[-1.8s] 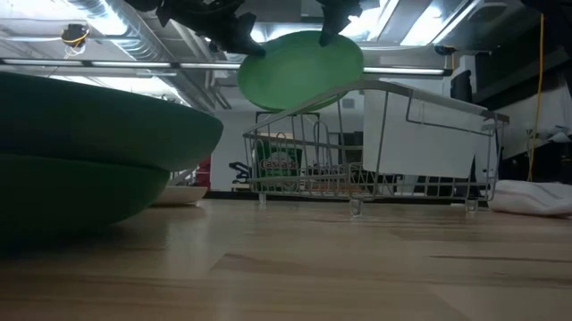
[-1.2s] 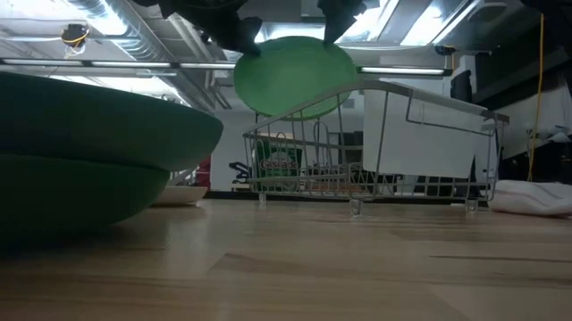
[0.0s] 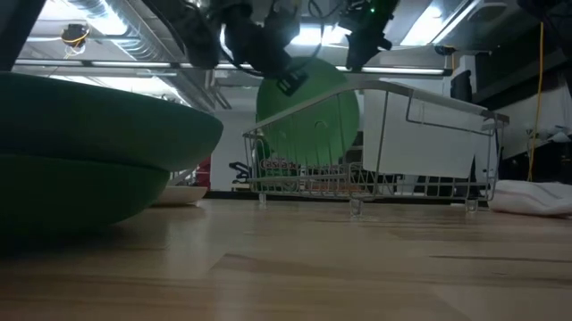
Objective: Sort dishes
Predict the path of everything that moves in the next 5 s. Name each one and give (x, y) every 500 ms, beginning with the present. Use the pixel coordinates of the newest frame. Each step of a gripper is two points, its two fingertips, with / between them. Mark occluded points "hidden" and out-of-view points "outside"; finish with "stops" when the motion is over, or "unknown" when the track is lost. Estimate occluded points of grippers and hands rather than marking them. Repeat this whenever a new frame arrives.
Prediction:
light green plate: (307, 112) (305, 133) (304, 139) (300, 139) (309, 141) stops
teal plate: (67, 123) (67, 123) (67, 123) (67, 123) (67, 123) (67, 123) (67, 123) (67, 123) (67, 123) (67, 123) (84, 121)
robot's left gripper: (280, 63)/(280, 63) (286, 78)/(286, 78) (288, 89)/(290, 91) (279, 88)/(289, 96) (274, 90)/(286, 98) (279, 68)/(291, 75) (265, 38)/(275, 46) (219, 76)/(219, 74) (161, 129)/(153, 126) (139, 153)/(127, 149) (142, 155)/(140, 155)
robot's right gripper: (346, 68)/(352, 70) (347, 104)/(351, 105) (349, 119)/(353, 120) (348, 119)/(352, 120) (351, 114)/(355, 113) (352, 111)/(356, 111) (357, 112)/(361, 114) (350, 103)/(352, 107) (354, 90)/(354, 95) (352, 85)/(351, 90) (352, 85)/(352, 90)

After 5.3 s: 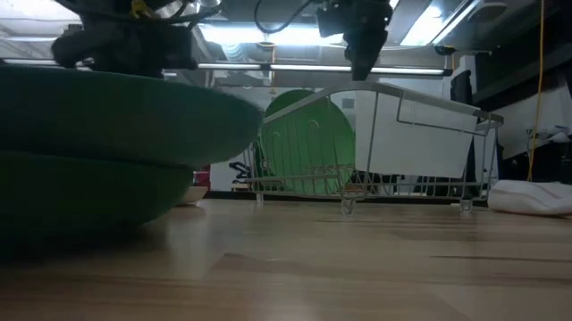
teal plate: (100, 119) (179, 123) (284, 62) (314, 39) (315, 66) (317, 94) (314, 100) (312, 106) (308, 113) (308, 121) (308, 128)
dark green plate: (52, 193) (73, 196) stops
robot's left gripper: (159, 148)/(159, 148) (203, 103)/(203, 103) (246, 45)/(246, 45) (255, 15)/(255, 15) (263, 45)/(263, 45) (273, 70)/(273, 70) (273, 64)/(273, 64) (277, 61)/(277, 61) (279, 66)/(279, 66) (286, 72)/(287, 72) (288, 80)/(294, 82)
robot's right gripper: (357, 86)/(356, 90) (369, 63)/(369, 66) (377, 59)/(380, 61) (386, 71)/(390, 72) (377, 62)/(380, 67) (373, 68)/(375, 75) (363, 97)/(365, 103) (356, 104)/(358, 109) (355, 114)/(357, 119) stops

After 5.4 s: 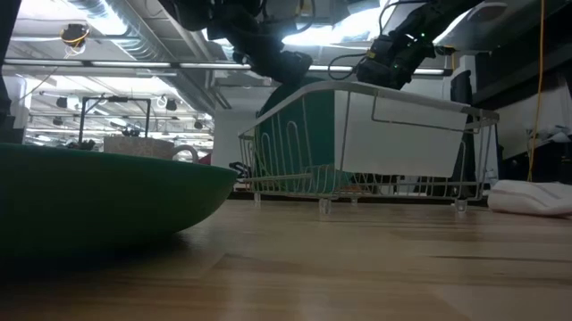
light green plate: (303, 143) (303, 143) (304, 143) (304, 143) (304, 143) (304, 143) (304, 143) (304, 143) (301, 143) (296, 143) (290, 143)
teal plate: (308, 135) (308, 135) (308, 136) (309, 138) (310, 138) (310, 138) (315, 140) (323, 145) (321, 146) (311, 143) (302, 140)
white wire dish rack: (364, 145) (365, 146) (366, 147) (366, 147) (366, 147) (366, 147) (366, 147) (366, 147) (363, 147) (356, 147) (349, 147)
robot's left gripper: (285, 78)/(295, 82) (284, 59)/(295, 63) (284, 21)/(295, 23) (286, 17)/(296, 19) (245, 57)/(247, 46) (118, 82)/(117, 60) (39, 146)/(37, 131) (31, 185)/(32, 173) (32, 185)/(32, 172) stops
robot's right gripper: (359, 117)/(362, 122) (352, 113)/(356, 118) (357, 117)/(362, 123) (368, 125)/(373, 129) (393, 129)/(398, 134) (392, 125)/(396, 130) (383, 115)/(384, 122) (383, 107)/(382, 115) (372, 113)/(372, 119) (331, 98)/(335, 100) (322, 105)/(328, 106)

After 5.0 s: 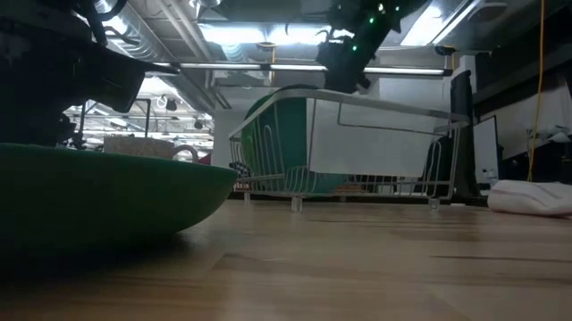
purple plate: hidden hidden hidden hidden hidden hidden hidden hidden hidden (136, 144) (176, 111)
dark green plate: (73, 196) (73, 196) (73, 196) (73, 196) (73, 196) (73, 196) (73, 196) (73, 196) (73, 196) (82, 197) (85, 198)
robot's left gripper: (36, 185)/(35, 172) (42, 185)/(40, 173) (42, 185)/(40, 172) (42, 185)/(40, 172) (42, 185)/(39, 172) (42, 185)/(40, 173) (42, 185)/(40, 172) (41, 189)/(38, 178) (40, 195)/(39, 194) (106, 152)/(106, 152) (161, 96)/(161, 96)
robot's right gripper: (322, 105)/(328, 106) (319, 124)/(324, 125) (318, 123)/(324, 124) (329, 128)/(334, 129) (327, 126)/(332, 128) (340, 133)/(345, 134) (345, 118)/(350, 120) (363, 102)/(367, 104) (354, 90)/(356, 94) (350, 77)/(350, 83) (313, 39)/(312, 51)

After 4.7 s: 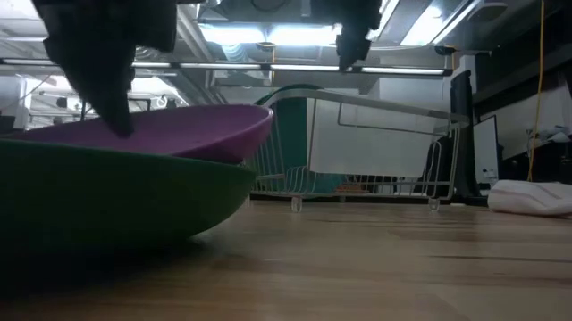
purple plate: (136, 144) (195, 98) (226, 78) (234, 75) (246, 68) (262, 62) (265, 63) (278, 76) (297, 98) (301, 107) (304, 115)
robot's left gripper: (129, 131)/(129, 131) (173, 77)/(173, 77) (187, 73)/(188, 73) (192, 71)/(192, 71) (206, 64)/(206, 64) (215, 57)/(215, 56) (212, 48)/(216, 46) (188, 23)/(192, 22) (156, 37)/(161, 36) (153, 59)/(158, 59) (151, 66)/(157, 66)
robot's right gripper: (342, 62)/(341, 72) (305, 36)/(305, 49) (295, 24)/(296, 40) (288, 34)/(292, 47) (288, 37)/(292, 49) (292, 51)/(294, 55) (291, 55)/(292, 56) (299, 59)/(299, 59) (319, 76)/(319, 75) (318, 81)/(318, 80) (313, 83)/(313, 82)

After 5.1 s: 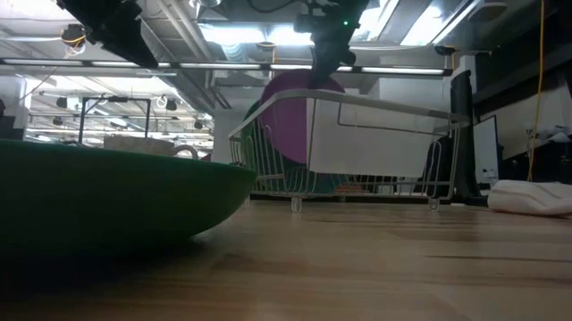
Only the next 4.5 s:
purple plate: (305, 117) (307, 125) (315, 138) (320, 146) (321, 146) (321, 146) (320, 147) (322, 150) stops
robot's left gripper: (151, 66)/(157, 66) (151, 66)/(157, 66) (151, 66)/(157, 66) (151, 66)/(157, 66) (151, 66)/(157, 66) (151, 66)/(157, 66) (174, 46)/(178, 43) (177, 43)/(177, 35) (134, 86)/(132, 73) (109, 114)/(100, 101)
robot's right gripper: (311, 87)/(311, 87) (310, 90)/(310, 89) (317, 113)/(317, 112) (318, 115)/(317, 113) (321, 114)/(320, 112) (321, 114)/(320, 111) (324, 106)/(322, 101) (336, 81)/(334, 78) (304, 36)/(303, 45) (285, 58)/(283, 68)

